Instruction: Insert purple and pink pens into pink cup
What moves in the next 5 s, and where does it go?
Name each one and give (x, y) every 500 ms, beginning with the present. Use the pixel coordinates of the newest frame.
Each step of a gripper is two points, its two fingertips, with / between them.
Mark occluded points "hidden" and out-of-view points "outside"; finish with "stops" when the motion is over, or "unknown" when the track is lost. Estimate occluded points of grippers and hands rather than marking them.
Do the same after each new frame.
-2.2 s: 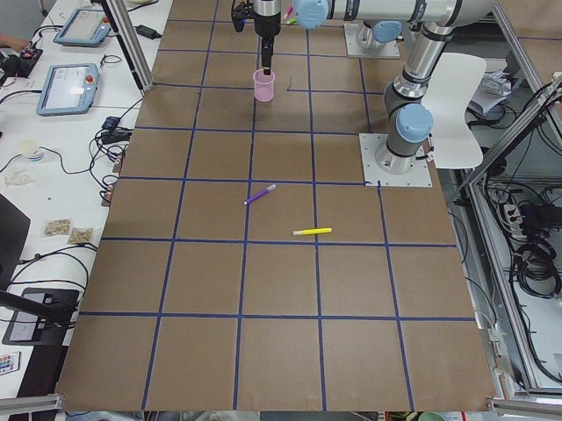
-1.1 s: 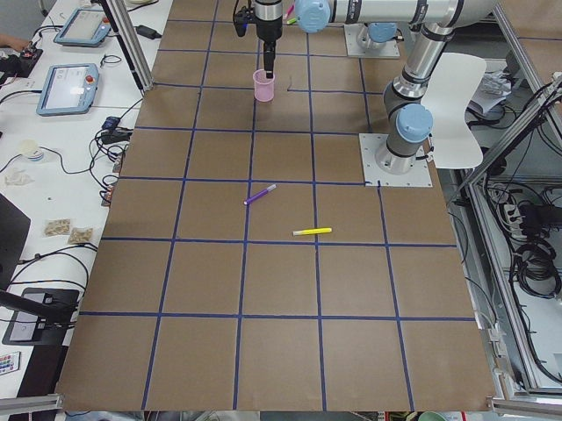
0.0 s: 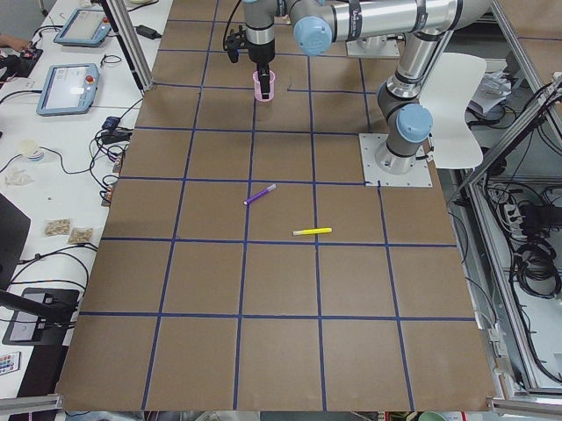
purple pen: (260, 194) (260, 194) (260, 194) (260, 194) (260, 194) (260, 194) (260, 194) (260, 194) (254, 186) (248, 178) (246, 172)
pink pen: hidden hidden (288, 12) (288, 12) (288, 12) (288, 12) (279, 8) (267, 2) (260, 13) (257, 28) (263, 48)
robot's left gripper: (264, 103)/(261, 84) (255, 135)/(248, 114) (251, 171)/(241, 150) (253, 194)/(242, 174) (254, 208)/(243, 190) (255, 213)/(244, 195) (254, 211)/(245, 199) (250, 205)/(246, 201) (244, 199)/(242, 196) (232, 187)/(230, 183) (229, 180)/(227, 176)
robot's right gripper: outside outside (293, 7)/(279, 6) (294, 8)/(281, 7) (292, 10)/(284, 10) (291, 10)/(288, 10) (287, 1)/(284, 1) outside (265, 7)/(261, 6) (263, 18)/(259, 16) (268, 38)/(263, 36)

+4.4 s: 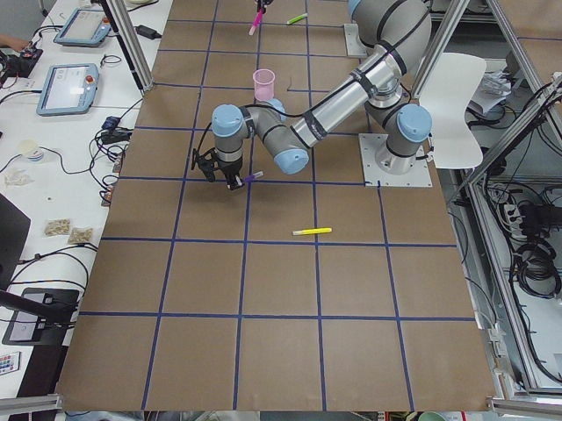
purple pen: (249, 179) (246, 174) (244, 169) (244, 169) (238, 142) (231, 115) (230, 92) (242, 80) (253, 69) (256, 71) (258, 72)
pink pen: (256, 23) (261, 43) (266, 62) (266, 75) hidden hidden hidden hidden (263, 80) stops
robot's left gripper: (234, 190)/(232, 186) (230, 181)/(227, 177) (229, 179)/(227, 175) (229, 179)/(227, 175) (227, 177)/(225, 173) (216, 145)/(215, 142) (213, 90)/(212, 86) (231, 69)/(229, 66) (239, 70)/(238, 66) (243, 70)/(242, 67) (247, 73)/(245, 70)
robot's right gripper: (263, 14)/(259, 12) (266, 32)/(262, 31) (271, 50)/(267, 49) (272, 61)/(267, 60) (272, 50)/(256, 44) (266, 14)/(248, 3) outside outside stops

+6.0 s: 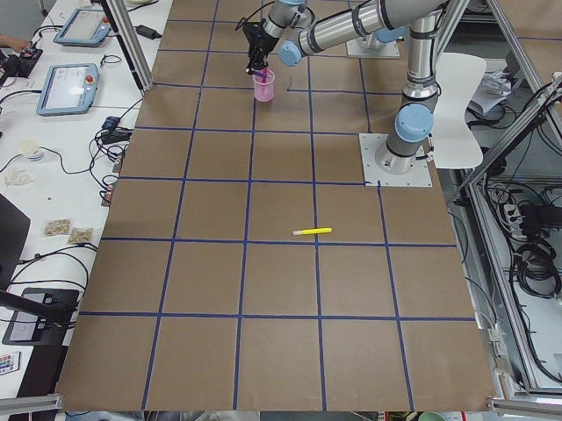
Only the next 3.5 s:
robot's left gripper: (249, 76)/(248, 73) (251, 76)/(249, 72) (252, 74)/(248, 64) (244, 74)/(240, 59) (245, 79)/(242, 62) (255, 83)/(253, 66) (267, 82)/(266, 65) (275, 81)/(276, 65)

